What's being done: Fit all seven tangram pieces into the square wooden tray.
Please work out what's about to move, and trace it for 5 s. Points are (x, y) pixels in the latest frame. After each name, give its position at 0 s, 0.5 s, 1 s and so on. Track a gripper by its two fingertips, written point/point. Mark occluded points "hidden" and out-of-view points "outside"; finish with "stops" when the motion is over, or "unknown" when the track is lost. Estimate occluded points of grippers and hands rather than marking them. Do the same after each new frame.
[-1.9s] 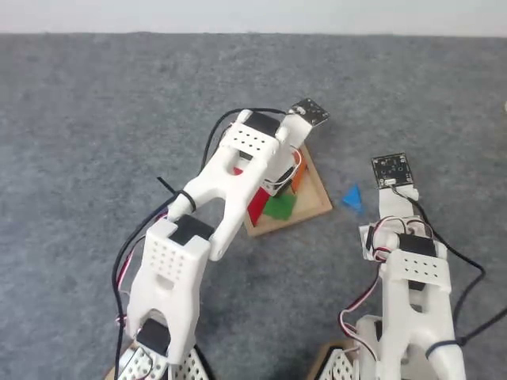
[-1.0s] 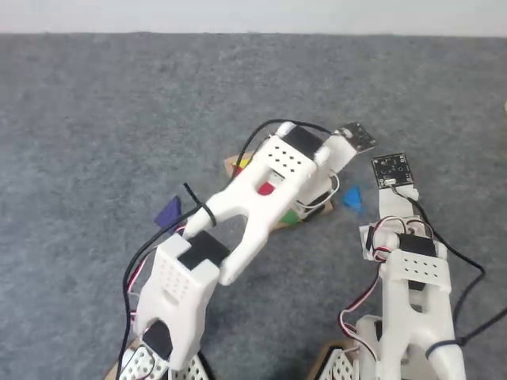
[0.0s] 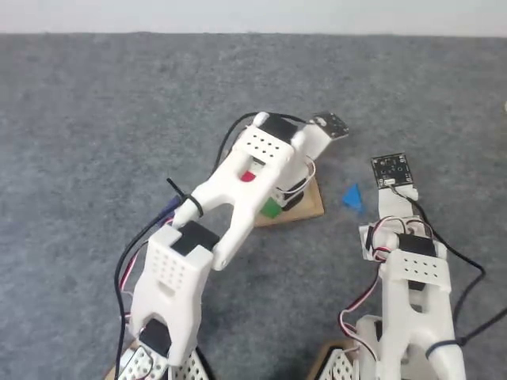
green square piece: (270, 205) (267, 206) (271, 203) (271, 203) (272, 203) (279, 207) (281, 208) (281, 208) (280, 209) (278, 208) hidden
left gripper: (277, 198)/(285, 203) (270, 198)/(278, 203) (254, 191)/(262, 196) (256, 189)/(264, 194) (257, 187)/(266, 192) (261, 178)/(270, 183) (213, 171)/(223, 176) (174, 204)/(186, 208) (165, 212)/(177, 215) stops
right gripper: (382, 244)/(392, 242) (382, 244)/(392, 242) (382, 244)/(392, 242) (382, 244)/(392, 242) (382, 244)/(392, 242) (382, 244)/(392, 242) (379, 241)/(389, 239) (337, 213)/(348, 210) (305, 204)/(317, 199) (302, 207)/(314, 201) (294, 206)/(305, 200)

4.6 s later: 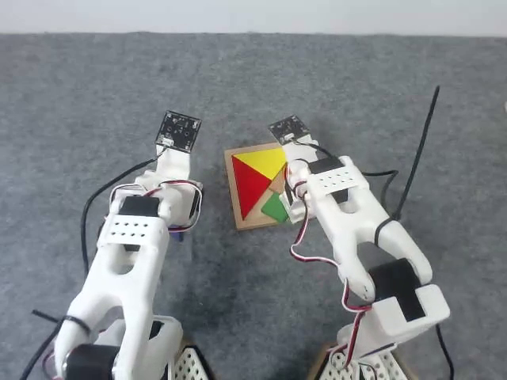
green square piece: (278, 207) hidden hidden hidden hidden hidden hidden hidden hidden hidden (307, 234)
right gripper: (303, 207)/(314, 202) (291, 206)/(303, 200) (280, 204)/(292, 198) (272, 205)/(284, 198) (266, 206)/(277, 199) (258, 214)/(269, 206) (259, 210)/(269, 202) (263, 207)/(274, 200) (273, 199)/(283, 193) (283, 189)/(294, 184) (294, 179)/(305, 175)

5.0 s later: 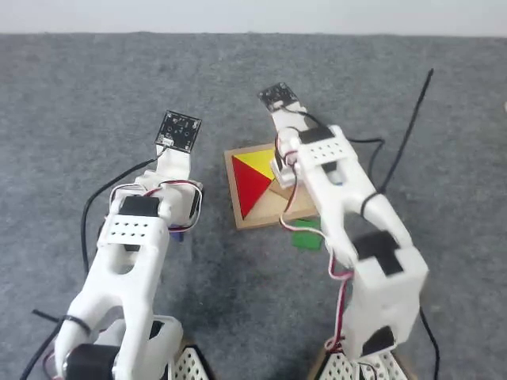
orange parallelogram: hidden hidden hidden hidden hidden (288, 168) (289, 179) (287, 180) (284, 180) (288, 177) (300, 182)
small brown triangle: (280, 188) (277, 191) (274, 195) (272, 197) (275, 191) (277, 185) (274, 192) (271, 193) stops
right gripper: (294, 179)/(305, 175) (285, 183)/(296, 179) (275, 186)/(287, 182) (269, 187)/(281, 183) (275, 174)/(288, 171) (280, 161)/(295, 158) (280, 179)/(297, 175) (276, 180)/(293, 176) (267, 178)/(286, 173) (274, 174)/(292, 170) (286, 176)/(303, 173)

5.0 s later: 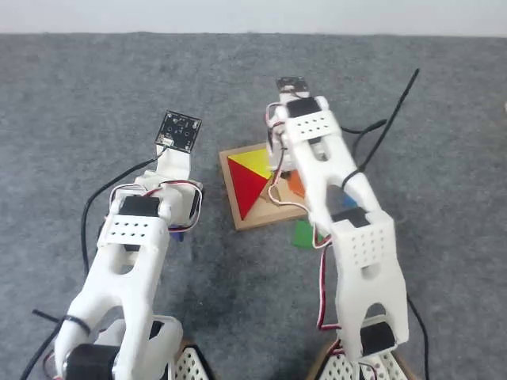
square wooden tray: (269, 182) (269, 182) (269, 183) (269, 182) (275, 179) (294, 171) stops
large red triangle: (246, 186) (245, 186) (245, 186) (245, 186) (253, 184) (274, 178) stops
large yellow triangle: (262, 160) (262, 160) (262, 160) (262, 160) (267, 158) (284, 151) stops
orange parallelogram: (300, 182) (292, 185) (284, 187) (285, 184) (295, 173) hidden (331, 134) (341, 137) (341, 137) (341, 137) (340, 146)
small brown triangle: (269, 196) (267, 200) (265, 203) (265, 202) (274, 198) (297, 188) stops
right gripper: (286, 176)/(303, 173) (278, 185)/(296, 181) (270, 194)/(289, 188) (272, 192)/(291, 187) (291, 176)/(308, 173) (327, 141)/(342, 140) (352, 142)/(366, 142) (354, 162)/(369, 159) (343, 142)/(359, 132) (349, 150)/(360, 136) (344, 157)/(354, 142)

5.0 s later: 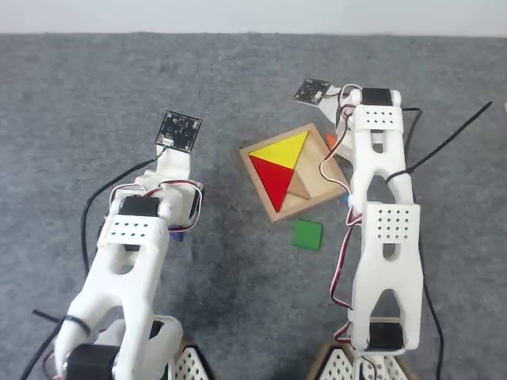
orange parallelogram: (340, 146) (325, 150) (311, 154) (309, 160) hidden (317, 154) (317, 154) hidden hidden hidden (318, 150)
small brown triangle: (297, 188) (296, 188) (295, 188) (295, 188) (301, 185) (303, 182) (305, 183) (306, 182) (307, 180) (308, 176) (309, 163)
right gripper: (344, 157)/(354, 142) (322, 159)/(336, 148) (299, 161)/(318, 154) (298, 167)/(316, 160) (302, 166)/(317, 160) (314, 141)/(330, 136) (314, 165)/(331, 161) (314, 177)/(331, 173) (315, 182)/(331, 178) (316, 183)/(332, 179) (318, 165)/(334, 161)

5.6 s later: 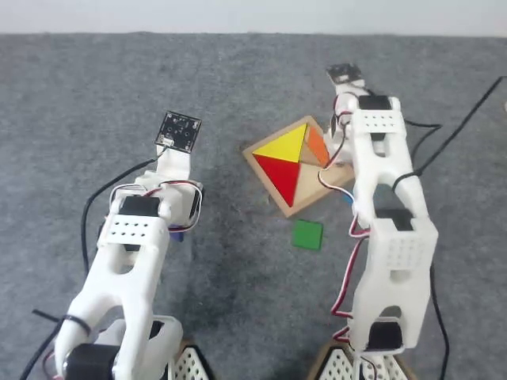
square wooden tray: (299, 165) (299, 165) (299, 165) (299, 165) (288, 183) (288, 196) stops
green square piece: (307, 234) (307, 234) (307, 234) (307, 234) (308, 237) (310, 247) (310, 247) hidden hidden hidden hidden
large red triangle: (281, 175) (281, 175) (281, 175) (279, 169) (265, 185) (265, 199) stops
large yellow triangle: (286, 146) (286, 146) (286, 146) (293, 144) (284, 160) (283, 173) stops
orange parallelogram: (317, 146) (315, 145) (315, 145) (321, 151) (311, 171) (311, 183) (311, 183) (311, 183) (311, 183) hidden hidden
small brown triangle: (309, 157) (308, 158) (307, 159) (309, 163) (298, 182) (299, 195) hidden hidden hidden hidden hidden
right gripper: (340, 163)/(355, 160) (329, 159)/(344, 155) (330, 173)/(346, 169) (341, 181)/(355, 178) (337, 207)/(352, 203) (332, 208)/(349, 203) (303, 247)/(322, 238) (302, 251)/(324, 241) (300, 249)/(323, 237) (298, 237)/(318, 223) (296, 225)/(313, 209)

